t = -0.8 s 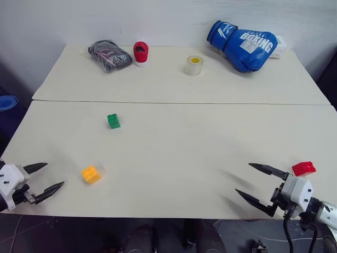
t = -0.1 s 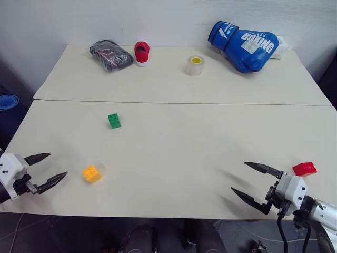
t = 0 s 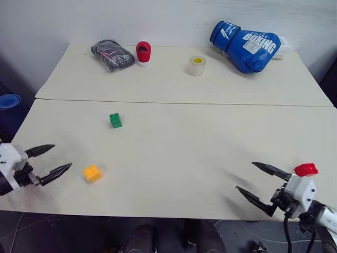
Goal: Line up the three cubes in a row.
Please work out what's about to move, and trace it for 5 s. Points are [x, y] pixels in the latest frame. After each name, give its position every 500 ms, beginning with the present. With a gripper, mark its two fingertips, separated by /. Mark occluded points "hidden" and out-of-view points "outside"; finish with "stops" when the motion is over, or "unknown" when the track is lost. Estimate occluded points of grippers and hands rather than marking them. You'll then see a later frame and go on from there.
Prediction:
red toy brick: [304, 169] [304, 169] [308, 169] [295, 165] [248, 158] [210, 152] [213, 153] [213, 153] [214, 153] stops
green toy brick: [114, 121] [114, 121] [114, 121] [114, 121] [112, 122] [111, 122] [115, 121] [115, 121] [117, 120] [120, 117] [137, 123]
yellow toy brick: [92, 174] [92, 174] [92, 174] [91, 175] [90, 175] [89, 176] [93, 173] [92, 174] [95, 172] [98, 170] [102, 168]
left gripper: [55, 145]/[73, 163] [123, 141]/[127, 167] [131, 142]/[135, 169] [131, 143]/[135, 170] [112, 137]/[120, 163] [75, 138]/[87, 159] [15, 170]/[37, 178] [95, 111]/[115, 115] [106, 114]/[122, 116] [115, 114]/[128, 115] [137, 120]/[145, 125]
right gripper: [251, 162]/[235, 186] [330, 177]/[298, 183] [318, 167]/[298, 170] [293, 155]/[284, 161] [240, 146]/[238, 159] [203, 135]/[204, 157] [232, 129]/[223, 154] [235, 129]/[223, 153] [235, 132]/[223, 156] [236, 134]/[223, 159] [243, 139]/[230, 163]

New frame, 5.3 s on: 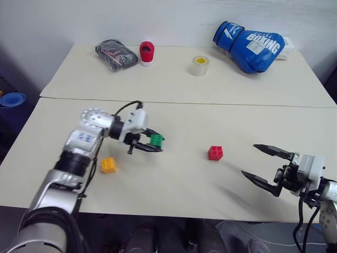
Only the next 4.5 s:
green toy brick: [156, 142] [178, 151] stops
yellow toy brick: [108, 166] [118, 163] [118, 163] [118, 163] [118, 163] [119, 162] [116, 163] [121, 161] [136, 153] [144, 150]
left gripper: [165, 139]/[163, 151] [185, 149]/[184, 160] [185, 143]/[184, 159] [184, 134]/[182, 156] [142, 138]/[144, 161] [74, 160]/[84, 181] [87, 159]/[98, 176] [120, 155]/[127, 168] [137, 147]/[139, 162] [145, 143]/[146, 160]
right gripper: [253, 145]/[241, 170] [253, 147]/[239, 172] [251, 146]/[237, 171] [250, 144]/[236, 169] [235, 146]/[225, 174] [214, 152]/[210, 184] [213, 151]/[209, 184] [221, 149]/[214, 179] [228, 149]/[218, 177] [236, 147]/[224, 174]

